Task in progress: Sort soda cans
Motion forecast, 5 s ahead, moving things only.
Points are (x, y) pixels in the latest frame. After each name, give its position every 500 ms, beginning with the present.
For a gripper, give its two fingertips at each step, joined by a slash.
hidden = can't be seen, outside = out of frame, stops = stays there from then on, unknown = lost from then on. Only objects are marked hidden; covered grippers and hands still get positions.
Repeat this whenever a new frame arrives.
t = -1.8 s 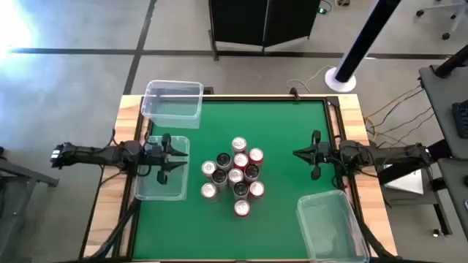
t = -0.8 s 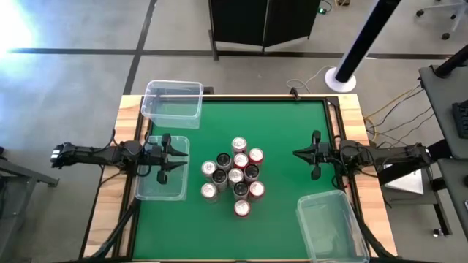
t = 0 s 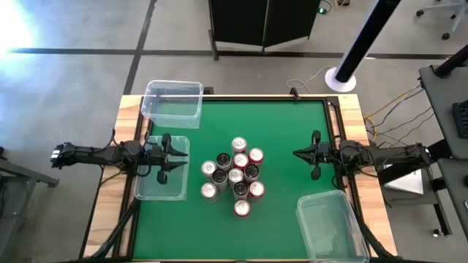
left gripper: (189, 154)/(188, 162) (189, 154)/(188, 162) (189, 154)/(188, 162) (189, 154)/(188, 162) (186, 146)/(186, 154) (180, 129)/(179, 136) (177, 114)/(172, 122) (182, 107)/(175, 114) (190, 104)/(183, 109) (199, 101)/(192, 103) (204, 101)/(198, 103)
right gripper: (292, 152)/(292, 153) (292, 152)/(292, 153) (294, 149)/(294, 151) (296, 145)/(296, 148) (291, 141)/(291, 145) (277, 142)/(277, 149) (271, 145)/(271, 157) (269, 149)/(269, 163) (270, 154)/(270, 168) (270, 160)/(271, 174) (271, 160)/(272, 173)

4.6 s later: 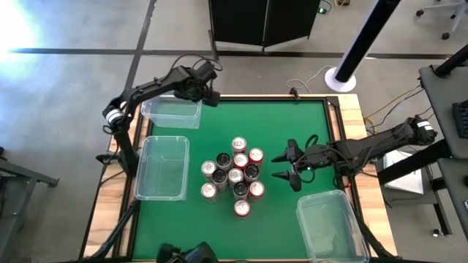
clear plastic bin: (173, 104) (182, 98) (191, 91) (216, 87) (235, 95) (239, 104) (239, 107) stops
left gripper: (201, 101)/(194, 102) (204, 101)/(199, 103) (208, 101)/(205, 103) (223, 110)/(221, 113) (236, 121)/(235, 124) (238, 126)/(238, 128) (237, 127)/(237, 130) (237, 123)/(237, 131) (217, 135)/(214, 148) (185, 163)/(180, 178) (166, 187)/(160, 200)
right gripper: (271, 161)/(271, 175) (271, 159)/(272, 173) (272, 158)/(272, 171) (276, 153)/(276, 166) (279, 148)/(279, 162) (280, 146)/(279, 160) (281, 144)/(279, 160) (283, 138)/(279, 155) (279, 137)/(274, 156) (271, 143)/(268, 163) (266, 148)/(263, 168)

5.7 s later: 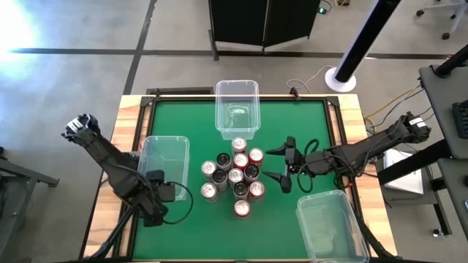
clear plastic bin: (162, 168) (171, 164) (176, 149) (179, 125) (181, 107) (181, 109) (182, 110) (182, 110) (181, 113) stops
left gripper: (161, 199)/(159, 202) (168, 197)/(166, 200) (173, 179)/(172, 182) (178, 150)/(177, 153) (181, 128)/(181, 131) (181, 129)/(181, 132) (182, 129)/(182, 132) (182, 130)/(182, 133) (180, 133)/(180, 135) (179, 135)/(179, 138) (182, 129)/(181, 139)
right gripper: (265, 152)/(262, 172) (265, 152)/(262, 172) (266, 156)/(264, 176) (268, 162)/(267, 183) (269, 167)/(269, 188) stops

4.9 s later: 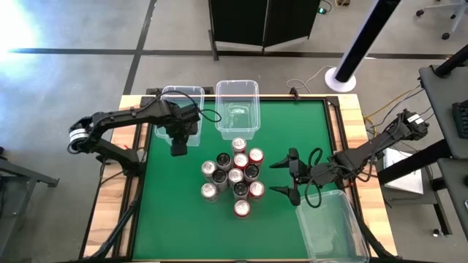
clear plastic bin: (332, 229) (332, 229) (332, 229) (332, 229) (332, 229) (332, 229) (332, 229) (332, 228) (331, 225) (330, 223) (323, 203)
left gripper: (179, 132)/(179, 141) (192, 117)/(189, 131) (232, 113)/(231, 126) (239, 121)/(237, 132) (238, 128)/(237, 132) (238, 132)/(238, 137) (241, 132)/(239, 142) (245, 139)/(242, 152) (244, 151)/(239, 167) (242, 164)/(236, 181) (238, 173)/(231, 191)
right gripper: (269, 167)/(269, 188) (269, 161)/(271, 186) (263, 159)/(262, 183) (265, 162)/(264, 184) (269, 168)/(269, 190) (269, 169)/(269, 191) (274, 179)/(277, 204) (289, 204)/(295, 229) (306, 222)/(310, 239) (323, 239)/(325, 249) (327, 232)/(328, 237)

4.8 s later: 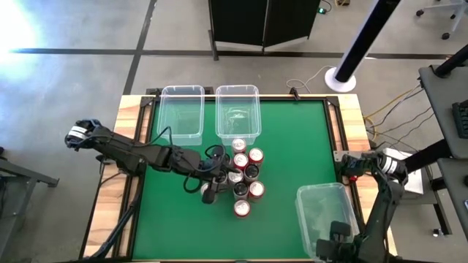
clear plastic bin: (329, 221) (315, 176) (304, 144) (299, 133) (294, 121) (292, 114) (296, 114) stops
left gripper: (241, 171)/(234, 189) (234, 175)/(227, 193) (230, 180)/(223, 198) (230, 185)/(225, 202) (231, 190)/(226, 206) stops
right gripper: (333, 250)/(334, 255) (318, 206)/(318, 210) (306, 174)/(306, 176) (301, 158)/(301, 161) (296, 143)/(296, 146) (293, 134)/(293, 137) (296, 134)/(296, 137) (297, 134)/(297, 137) (296, 132)/(296, 138) stops

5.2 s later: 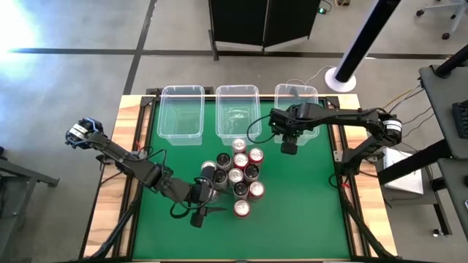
right gripper: (292, 133)/(292, 136) (285, 134)/(284, 137) (284, 133)/(282, 140) (289, 135)/(289, 139) (293, 134)/(293, 137) stops

